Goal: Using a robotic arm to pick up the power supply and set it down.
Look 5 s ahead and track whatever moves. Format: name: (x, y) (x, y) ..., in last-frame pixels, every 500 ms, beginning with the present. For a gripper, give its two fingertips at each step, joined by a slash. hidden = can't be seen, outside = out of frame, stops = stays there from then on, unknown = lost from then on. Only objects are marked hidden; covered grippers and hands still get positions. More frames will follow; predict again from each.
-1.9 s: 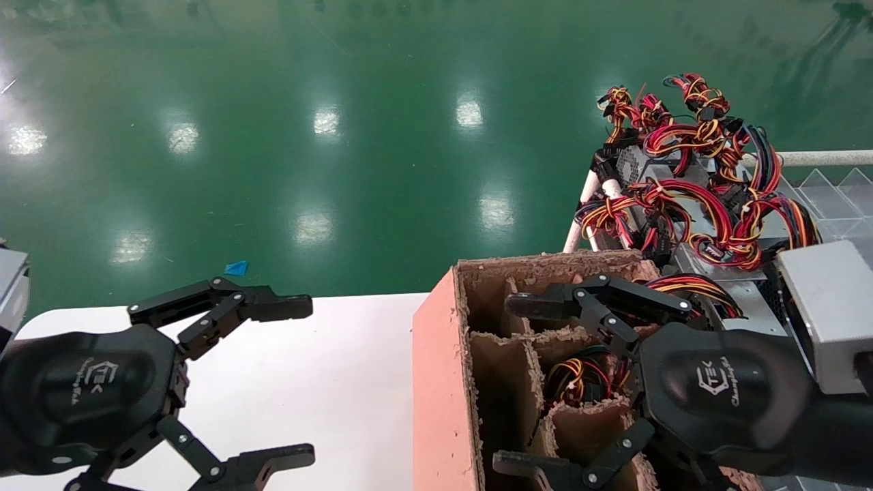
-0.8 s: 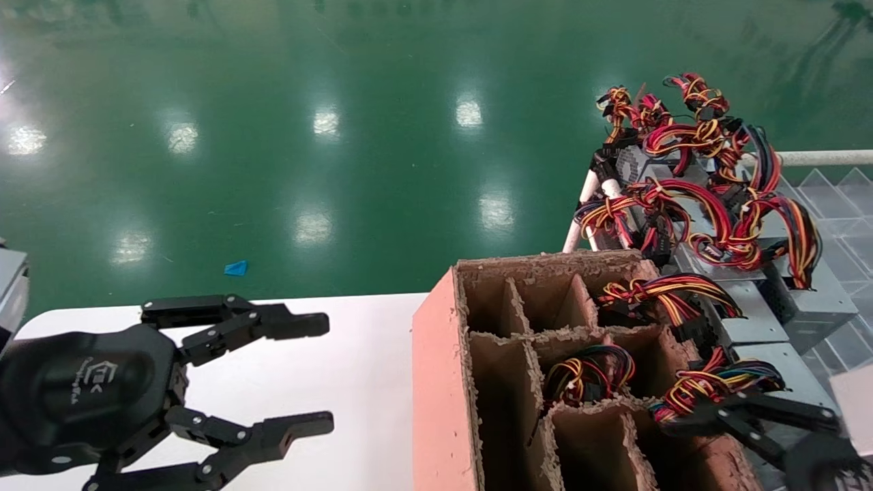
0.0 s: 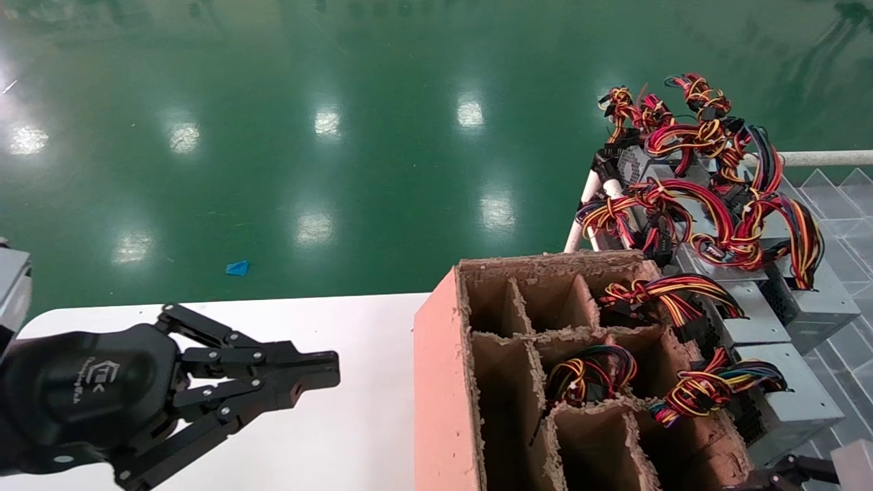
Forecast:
grey power supply with cable bundle: hidden hidden hidden hidden (684, 479) (690, 411) (685, 355) hidden hidden hidden hidden
right gripper: (703, 490)/(718, 490) (686, 490)/(709, 490) (691, 490)/(709, 490) (697, 490)/(708, 490) (692, 462)/(702, 472) (712, 313)/(724, 338) (776, 191)/(790, 222) outside outside outside outside

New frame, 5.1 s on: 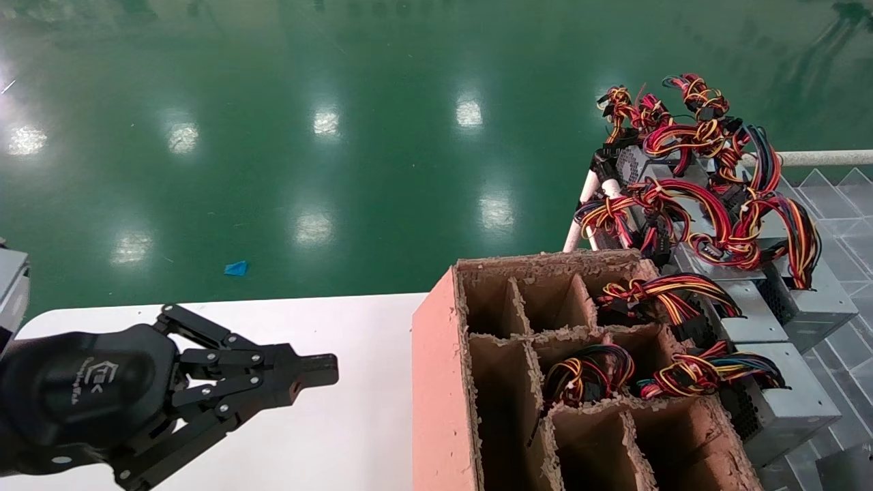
grey power supply with cable bundle: hidden (859, 450) (860, 415) (857, 381) (845, 363) (841, 365) (845, 368) (844, 366) (843, 365) (841, 358) (840, 353)

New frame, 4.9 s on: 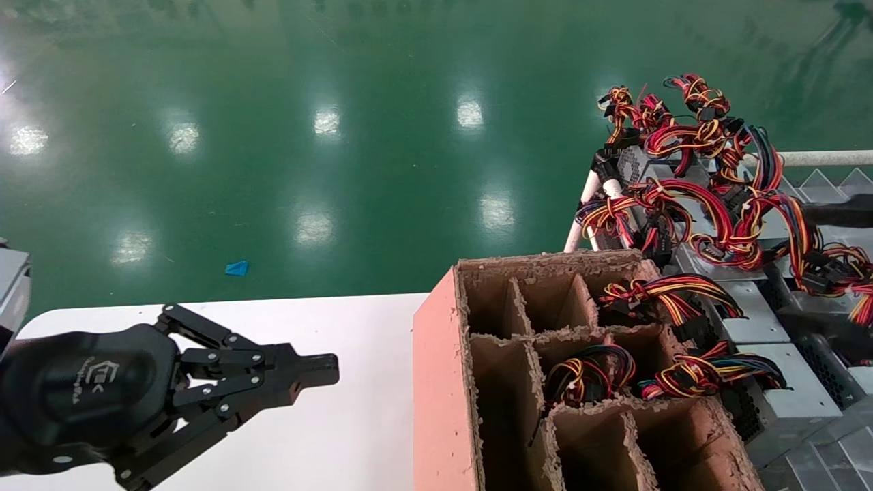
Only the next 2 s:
left gripper: (338, 361)/(340, 375) (337, 351)/(338, 387) (328, 326)/(331, 419) (317, 310)/(321, 444) (312, 306)/(314, 453)
right gripper: (799, 213)/(783, 319) (679, 240)/(665, 361) (580, 276)/(568, 414) (513, 302)/(501, 457) (499, 307)/(487, 469)

